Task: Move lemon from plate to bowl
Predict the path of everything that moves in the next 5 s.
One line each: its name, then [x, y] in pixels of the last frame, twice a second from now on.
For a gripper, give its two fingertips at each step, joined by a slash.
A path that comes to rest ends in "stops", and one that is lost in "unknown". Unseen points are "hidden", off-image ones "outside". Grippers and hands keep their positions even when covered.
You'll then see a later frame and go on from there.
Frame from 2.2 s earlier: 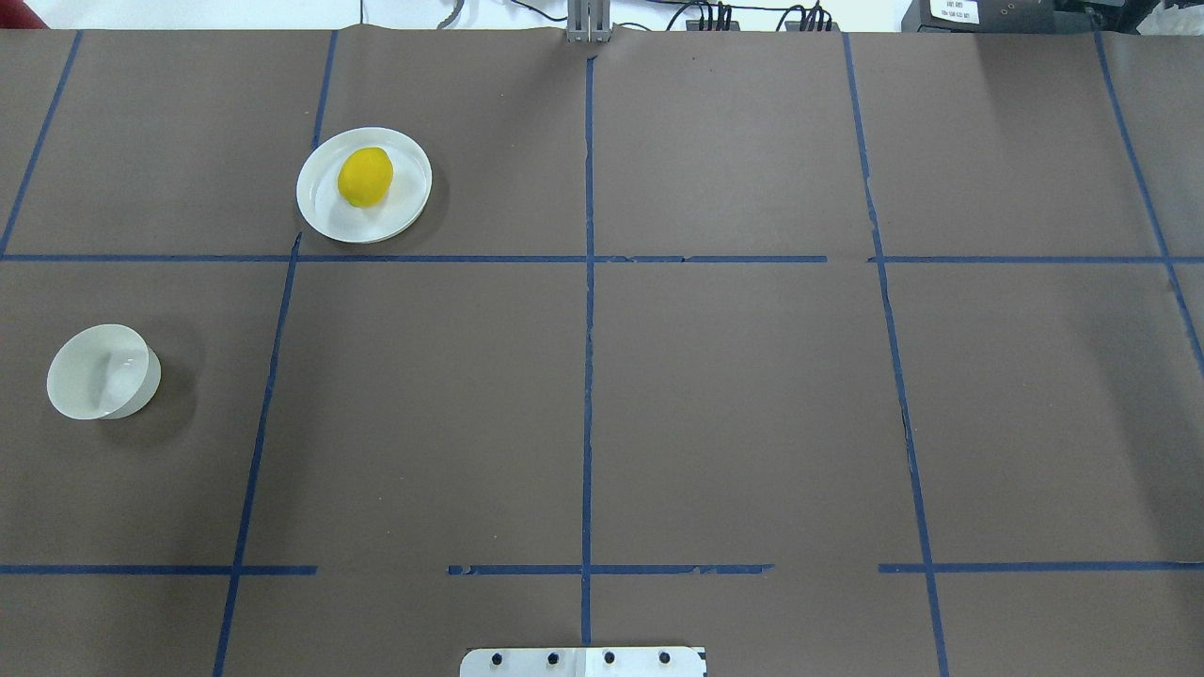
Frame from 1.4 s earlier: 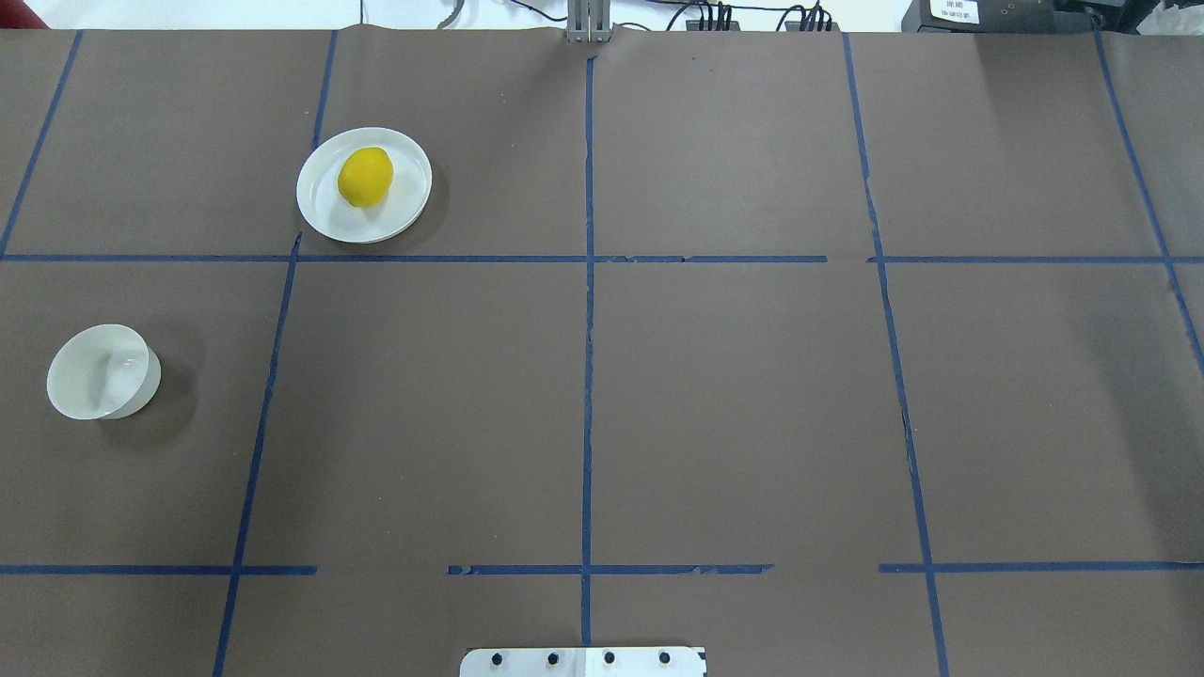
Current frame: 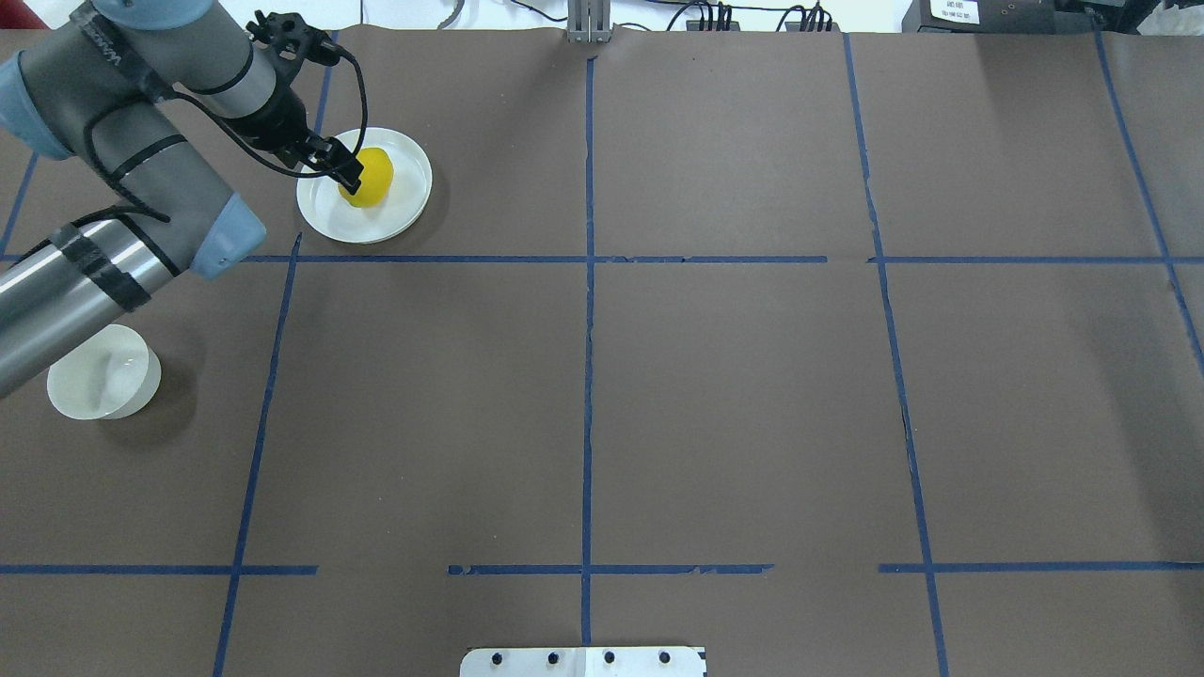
yellow lemon: [365, 177] [365, 177] [365, 177] [349, 169] [301, 173] [180, 248] [94, 336] [82, 366] [88, 370] stops
black robot gripper: [350, 190]/[361, 169] [381, 180]/[394, 159] [392, 188]/[405, 169] [376, 189]/[388, 170] [326, 194]/[337, 176] [207, 273]/[216, 256] [125, 359]/[134, 344] [113, 387]/[122, 372] [119, 391]/[128, 376] stops

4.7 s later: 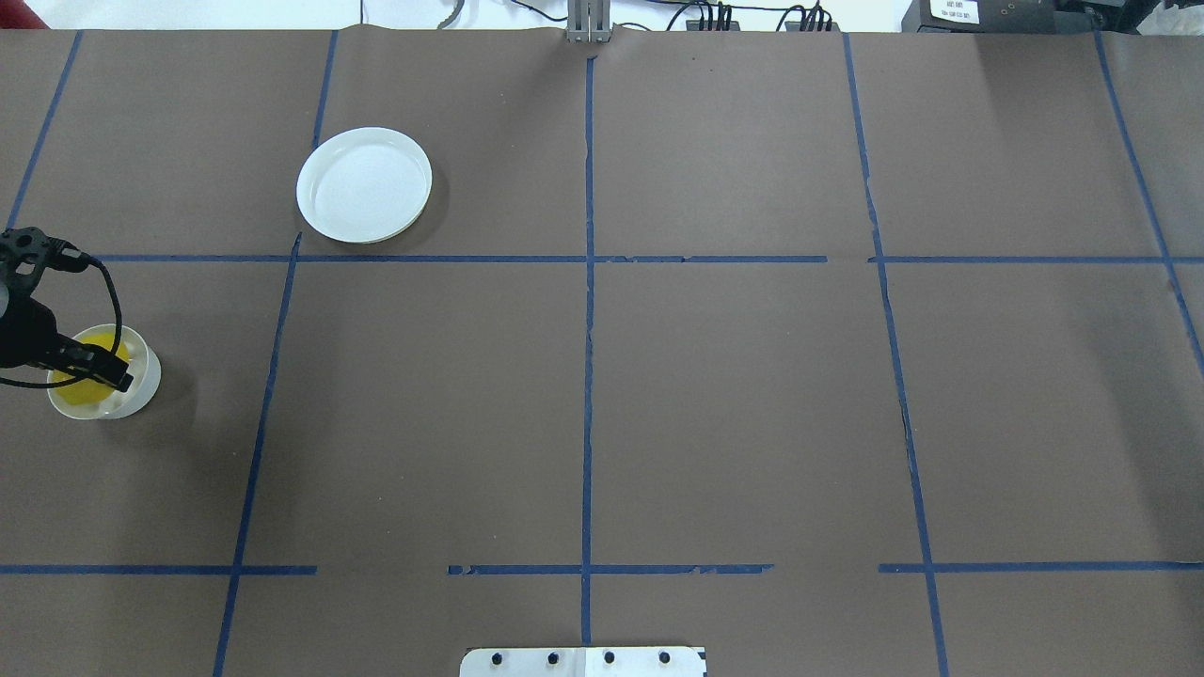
yellow lemon: [90, 369] [94, 367] [107, 382] stops
black robot gripper: [122, 389]/[132, 374] [126, 388]/[135, 371] [118, 383]/[129, 366] [43, 363]/[53, 346] outside outside outside outside outside outside outside

